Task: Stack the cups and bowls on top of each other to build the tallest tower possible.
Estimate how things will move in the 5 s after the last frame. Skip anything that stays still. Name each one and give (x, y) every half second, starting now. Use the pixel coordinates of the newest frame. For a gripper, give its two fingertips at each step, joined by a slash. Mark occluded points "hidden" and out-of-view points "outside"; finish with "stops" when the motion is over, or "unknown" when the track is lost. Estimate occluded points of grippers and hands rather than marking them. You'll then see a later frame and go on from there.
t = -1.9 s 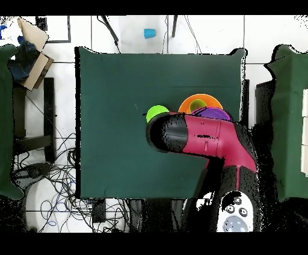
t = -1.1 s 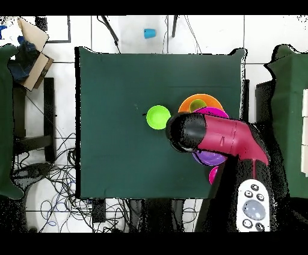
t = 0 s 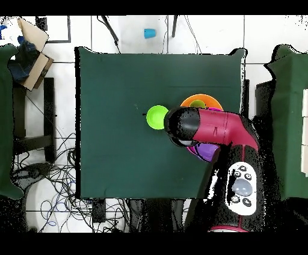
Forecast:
purple bowl: (216, 139) (218, 139) (218, 138) (216, 135) (215, 133) (215, 132) (214, 131) (213, 129) stops
gripper: (198, 130)/(198, 130) (201, 130)/(201, 130) (201, 129)/(201, 129) (196, 127)/(206, 131) (196, 127)/(206, 131) (196, 127)/(206, 131) (194, 130)/(204, 134) (194, 128)/(204, 133) (194, 123)/(204, 128) (188, 119)/(198, 123) (181, 107)/(191, 112)

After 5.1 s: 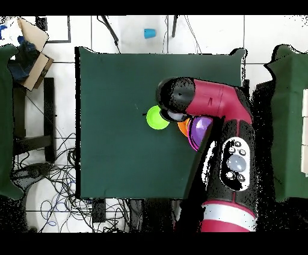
gripper: (181, 106)/(190, 110) (169, 98)/(179, 102) (157, 91)/(166, 95) (153, 86)/(162, 90) (156, 87)/(164, 90) (153, 91)/(162, 94) (153, 94)/(162, 97) (152, 95)/(161, 98) (150, 98)/(158, 101) (149, 102)/(157, 105) (152, 109)/(160, 112)

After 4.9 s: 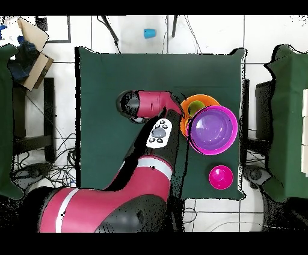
small lime green bowl: hidden hidden hidden hidden hidden (161, 127) (163, 121) (176, 107) (202, 94) (224, 88) (231, 85)
gripper: (151, 107)/(159, 111) (153, 111)/(161, 114) (156, 112)/(164, 115) (163, 114)/(163, 114) (160, 119)/(160, 119) (154, 126)/(154, 126) (154, 114)/(154, 114) (164, 98)/(164, 98) (197, 82)/(197, 82) (219, 75)/(219, 75) (225, 69)/(225, 69)

